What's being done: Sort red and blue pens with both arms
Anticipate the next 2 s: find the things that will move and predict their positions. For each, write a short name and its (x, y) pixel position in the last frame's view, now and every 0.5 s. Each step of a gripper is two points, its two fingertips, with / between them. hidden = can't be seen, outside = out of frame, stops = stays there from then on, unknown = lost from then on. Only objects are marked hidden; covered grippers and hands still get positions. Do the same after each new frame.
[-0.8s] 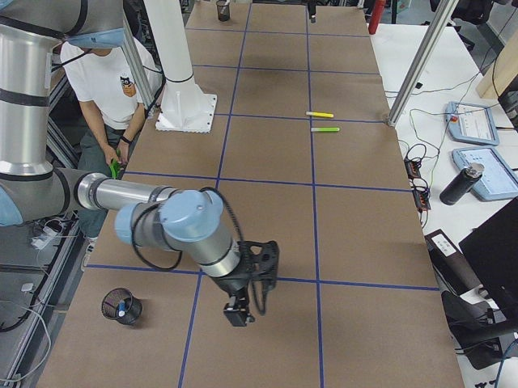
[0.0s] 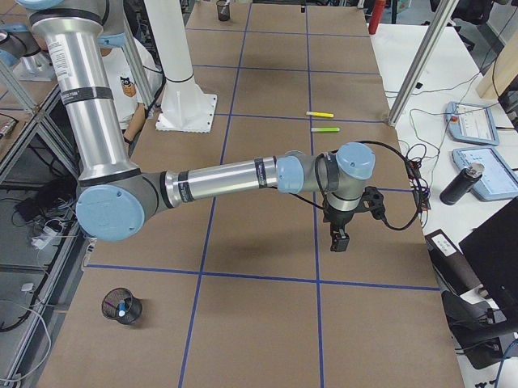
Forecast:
robot's left gripper: (304, 11)/(303, 17) (304, 1)/(301, 9) outside/(296, 7) stops
robot's right gripper: (327, 225)/(335, 251) (320, 217)/(326, 243) (314, 214)/(321, 239) (305, 208)/(311, 233) (300, 210)/(305, 235)

